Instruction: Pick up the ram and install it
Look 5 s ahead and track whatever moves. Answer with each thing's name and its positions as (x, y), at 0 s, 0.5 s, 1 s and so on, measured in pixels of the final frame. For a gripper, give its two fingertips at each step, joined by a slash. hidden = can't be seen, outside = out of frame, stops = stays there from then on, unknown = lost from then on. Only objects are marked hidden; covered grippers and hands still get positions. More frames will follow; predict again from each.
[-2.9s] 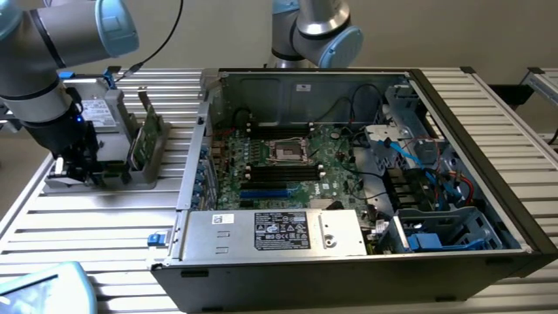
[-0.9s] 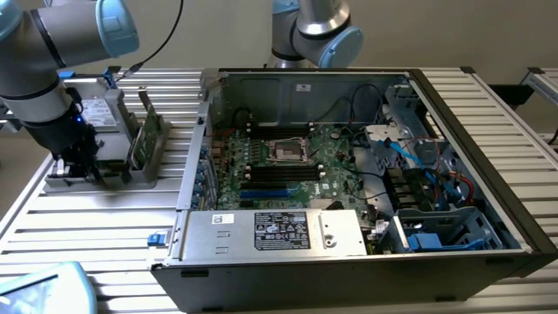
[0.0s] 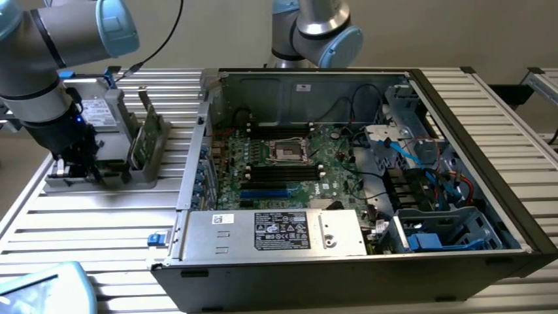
green RAM stick: (85, 177) (85, 176) (84, 176) (83, 175) (82, 174) (81, 172) (80, 171) (78, 169) (77, 167) (76, 163) (74, 159)
gripper: (93, 177)/(92, 178) (92, 175)/(91, 177) (91, 175)/(91, 176) (91, 174)/(90, 175) (90, 173)/(89, 174) (89, 172)/(88, 174) (88, 171)/(87, 172) (86, 169)/(86, 171) (85, 167)/(84, 169) (82, 163)/(82, 165) (83, 160)/(82, 162)

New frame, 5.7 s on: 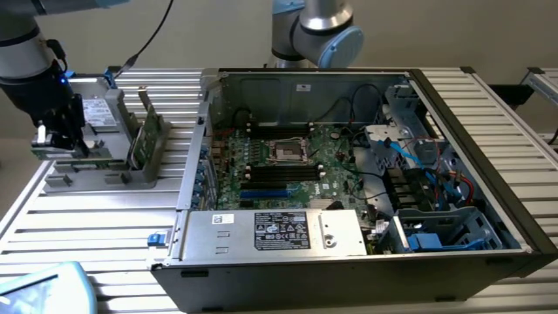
green RAM stick: (72, 153) (75, 145) (79, 137) (83, 129) (89, 122) (94, 116) (100, 113) (109, 109) (110, 100) (114, 90) (119, 80)
gripper: (81, 153)/(81, 154) (84, 144)/(84, 146) (89, 137)/(88, 138) (93, 129)/(93, 130) (98, 121)/(98, 123) (105, 115)/(104, 117) (111, 113)/(110, 114) (120, 108)/(119, 110) (123, 99)/(123, 101) (128, 90)/(127, 91) (133, 80)/(133, 81)

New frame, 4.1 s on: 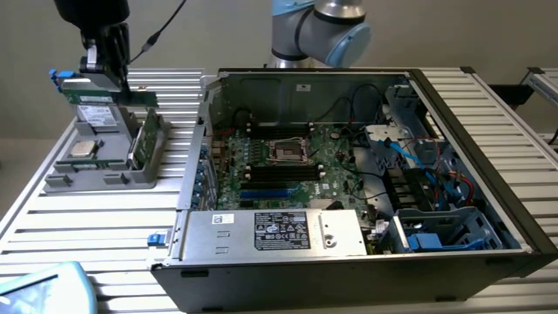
green RAM stick: (111, 98) (115, 88) (120, 79) (125, 71) (131, 64) (139, 61) (150, 62) (164, 62) (179, 62) (195, 60) (210, 58)
gripper: (124, 97)/(124, 99) (129, 88)/(128, 89) (134, 78)/(134, 79) (140, 69)/(139, 70) (146, 63)/(145, 65) (154, 61)/(154, 63) (165, 62)/(164, 63) (178, 62)/(178, 64) (193, 62)/(193, 63) (209, 60)/(209, 61) (223, 57)/(223, 59)

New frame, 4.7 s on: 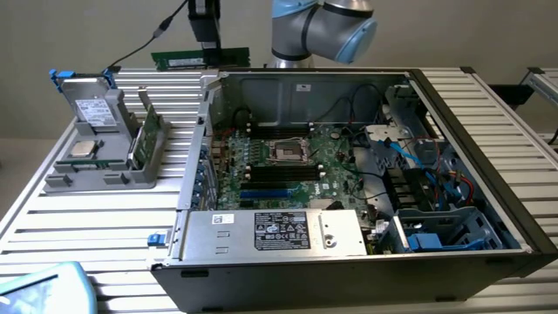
green RAM stick: (201, 59) (216, 57) (230, 55) (245, 52) (265, 51) (281, 50) (295, 51) (294, 52) (295, 55) (300, 59) (300, 64)
gripper: (215, 59)/(215, 60) (229, 56)/(229, 58) (245, 54)/(245, 55) (261, 52)/(261, 53) (277, 50)/(278, 51) (294, 49)/(294, 50) (306, 50)/(306, 51) (306, 52)/(307, 54) (305, 54)/(306, 56) (311, 59)/(312, 60) (310, 63)/(311, 65)

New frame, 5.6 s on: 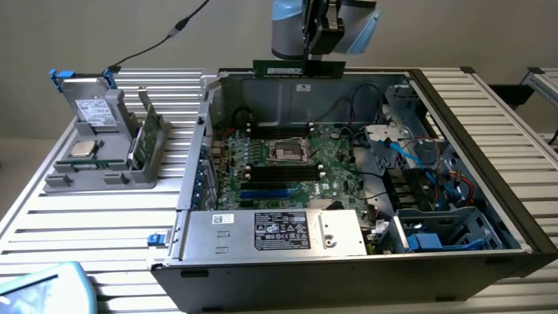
green RAM stick: (299, 69) (297, 74) (296, 77) (296, 79) (295, 80) (295, 81) (295, 84) (294, 88) (292, 92) (291, 97) (289, 102)
gripper: (309, 70)/(310, 71) (308, 75)/(308, 76) (306, 79)/(306, 81) (305, 82)/(305, 83) (305, 82)/(305, 84) (305, 82)/(305, 84) (305, 82)/(305, 84) (304, 87)/(304, 88) (302, 92)/(303, 93) (301, 97)/(301, 98) (299, 101)/(299, 103)

